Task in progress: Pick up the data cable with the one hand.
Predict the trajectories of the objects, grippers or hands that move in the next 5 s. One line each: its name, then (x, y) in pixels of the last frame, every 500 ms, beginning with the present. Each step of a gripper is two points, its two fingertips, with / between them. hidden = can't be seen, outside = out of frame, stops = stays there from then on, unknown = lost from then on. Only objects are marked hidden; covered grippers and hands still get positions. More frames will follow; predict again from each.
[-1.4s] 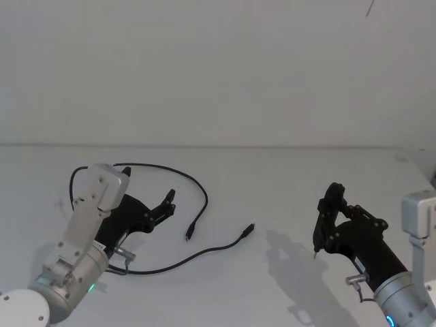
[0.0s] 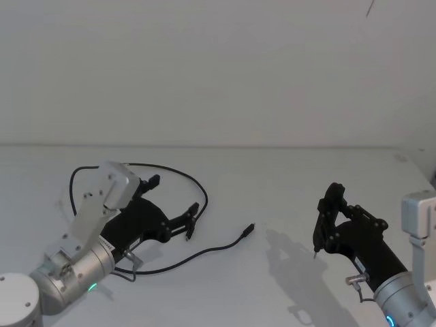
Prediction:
black data cable: (157, 219) (157, 219) (157, 219) (157, 219) (157, 218) (157, 216) (156, 216) (153, 217) (152, 224) (150, 227) (150, 229)
black voltage tester pen: (326, 217) (326, 217) (326, 217) (326, 217) (326, 216) (326, 215) (326, 215) (326, 215) (326, 217) (323, 211) (309, 206)
left gripper: (158, 176)/(197, 204) (170, 212)/(201, 244) (178, 240)/(203, 275) (184, 249)/(208, 285) (194, 246)/(217, 279) (200, 246)/(217, 269) (203, 245)/(212, 256) (203, 240)/(205, 245) (191, 248)/(193, 254) (182, 252)/(184, 258) (179, 254)/(180, 260)
right gripper: (322, 202)/(337, 197) (322, 202)/(337, 197) (322, 202)/(337, 197) (322, 202)/(337, 197) (322, 201)/(337, 196) (322, 199)/(337, 194) (322, 199)/(337, 194) (322, 199)/(337, 194) (322, 201)/(337, 196) (319, 196)/(333, 191) (306, 190)/(320, 186)

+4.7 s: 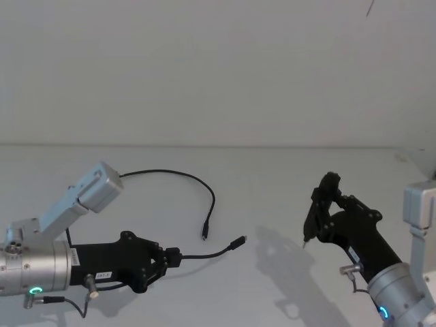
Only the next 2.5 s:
black voltage tester pen: (320, 207) (302, 206) (283, 204) (269, 202) (270, 196) (271, 190)
right gripper: (317, 191)/(331, 187) (299, 189)/(313, 185) (282, 187)/(294, 183) (268, 183)/(280, 181) (269, 178)/(281, 175) (270, 172)/(282, 169)

